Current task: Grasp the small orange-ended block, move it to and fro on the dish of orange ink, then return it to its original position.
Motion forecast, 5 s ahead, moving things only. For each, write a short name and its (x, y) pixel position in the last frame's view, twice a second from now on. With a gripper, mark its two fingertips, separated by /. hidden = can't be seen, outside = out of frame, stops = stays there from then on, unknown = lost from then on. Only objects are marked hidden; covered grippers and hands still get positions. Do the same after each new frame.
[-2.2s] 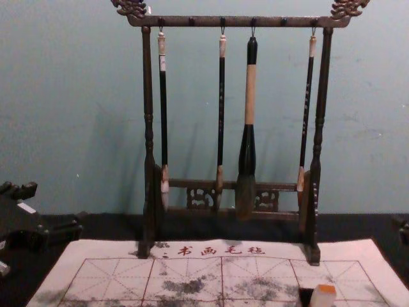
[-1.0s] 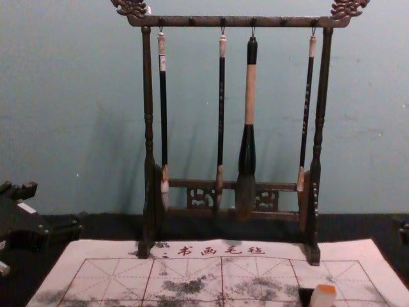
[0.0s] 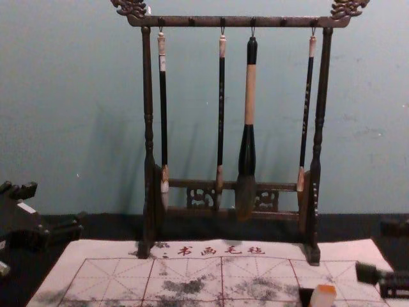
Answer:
small orange-ended block: (322, 301) (322, 301) (322, 301) (322, 301) (322, 301) (322, 301) (322, 299) (319, 293) (324, 276) (293, 275) (254, 279)
robot's right gripper: (359, 268)/(382, 223) outside/(344, 256) outside/(318, 254) outside/(312, 258) outside/(312, 258) (311, 306)/(311, 266) (314, 291)/(313, 278) (313, 283)/(313, 274) (320, 263)/(319, 254) (298, 230)/(297, 222) (242, 249)/(242, 241)

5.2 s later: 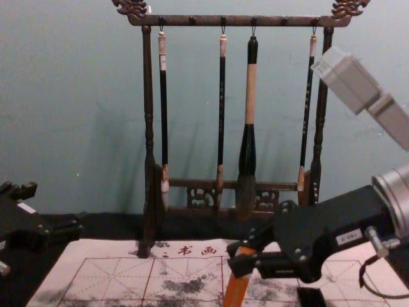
small orange-ended block: (238, 280) (231, 296) (228, 299) (238, 301) (247, 303) (254, 304) (236, 306) (214, 304) (203, 302) (216, 299) (231, 298)
robot's right gripper: (232, 261)/(232, 253) (222, 286)/(221, 278) (219, 292)/(217, 283) (228, 296)/(226, 287) (238, 304)/(236, 295) outside/(240, 304) outside outside/(197, 306) (192, 306)/(191, 296) (207, 298)/(205, 288) (221, 293)/(219, 284)

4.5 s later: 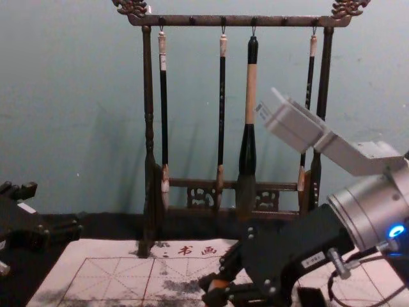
small orange-ended block: (216, 299) (231, 298) (242, 301) (253, 304) (234, 305) (219, 305) (213, 304) (217, 302) (228, 301) (239, 300) (247, 301)
robot's right gripper: (207, 298)/(205, 288) (221, 293)/(219, 284) (237, 299)/(235, 290) outside/(237, 306) outside outside outside/(197, 303) (206, 304)/(204, 295) (216, 301)/(214, 291) (229, 299)/(227, 289) (236, 303)/(234, 293)

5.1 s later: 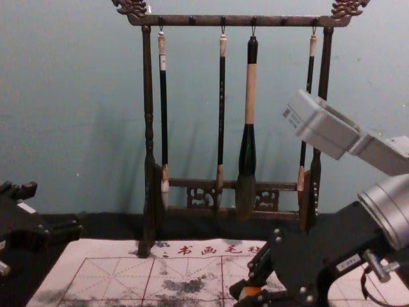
small orange-ended block: (249, 302) hidden hidden (223, 306) (213, 305) (213, 303) (221, 301) (228, 299) (230, 293) (260, 256) (305, 249)
robot's right gripper: (237, 305)/(234, 295) outside outside outside outside/(197, 306) outside/(199, 300) (210, 303)/(207, 293) (218, 297)/(216, 288) (223, 287)/(220, 277) (253, 246)/(250, 236) (301, 238)/(299, 229)

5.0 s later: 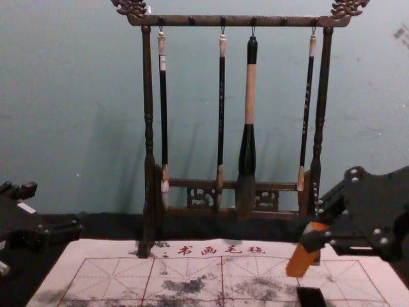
small orange-ended block: (305, 249) (321, 263) (324, 273) (321, 280) (319, 292) (317, 297) (318, 300) (322, 302) stops
robot's right gripper: (301, 238)/(299, 229) (319, 254)/(317, 244) (319, 261)/(317, 251) (316, 269)/(314, 259) (311, 285)/(309, 275) (308, 290)/(306, 280) (308, 294)/(304, 278) outside/(300, 265) (305, 301)/(295, 240) (310, 213)/(334, 168) (344, 213)/(395, 190)

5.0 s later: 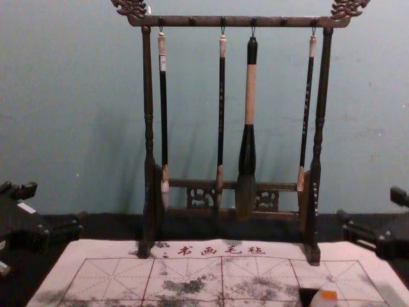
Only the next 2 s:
robot's right gripper: (344, 213)/(395, 190) (348, 246)/(400, 229) (348, 245)/(399, 227) stops

